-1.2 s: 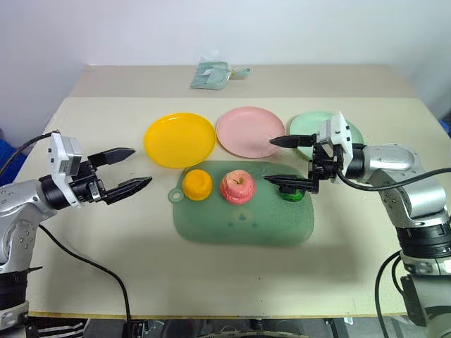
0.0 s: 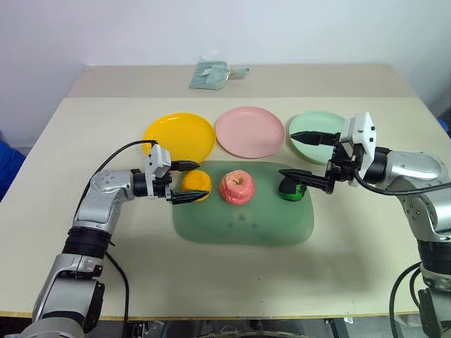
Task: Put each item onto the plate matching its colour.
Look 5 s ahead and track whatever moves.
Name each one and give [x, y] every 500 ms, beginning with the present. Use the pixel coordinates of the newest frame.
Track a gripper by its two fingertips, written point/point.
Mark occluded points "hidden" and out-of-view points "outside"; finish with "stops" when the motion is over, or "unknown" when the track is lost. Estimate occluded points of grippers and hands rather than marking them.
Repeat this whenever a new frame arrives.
orange-yellow fruit: [197, 184] [188, 164] [171, 128] [175, 126] [177, 128] [179, 130] stops
pink apple: [237, 187] [237, 187] [237, 187] [237, 187] [237, 187] [237, 187] [240, 167] [247, 116] [248, 122] [249, 126] [249, 126]
left gripper: [200, 165]/[209, 192] [190, 152]/[205, 176] [164, 119]/[191, 133] [168, 118]/[191, 128] [173, 136]/[190, 155] [177, 154]/[189, 182] [177, 154]/[189, 183] [170, 134]/[188, 160] [177, 132]/[197, 156] [187, 143]/[202, 172] [196, 152]/[207, 183]
right gripper: [290, 136]/[278, 170] [293, 124]/[278, 158] [288, 107]/[267, 140] [272, 110]/[252, 141] [256, 131]/[241, 163] [240, 152]/[230, 184] [239, 144]/[229, 171] [252, 99]/[235, 118] [259, 99]/[237, 114] [278, 124]/[261, 148] [290, 155]/[279, 184]

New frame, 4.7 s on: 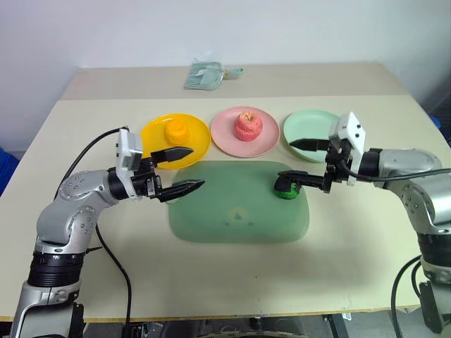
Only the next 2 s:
green and black toy watermelon: [288, 186] [288, 186] [285, 175] [310, 140] [315, 134]
left gripper: [194, 150]/[205, 181] [197, 153]/[208, 185] [198, 153]/[209, 184] [197, 143]/[212, 172] [192, 141]/[207, 170]
right gripper: [289, 144]/[277, 173] [290, 163]/[280, 192] [287, 163]/[275, 186] [314, 128]/[298, 142] [309, 94]/[287, 115]

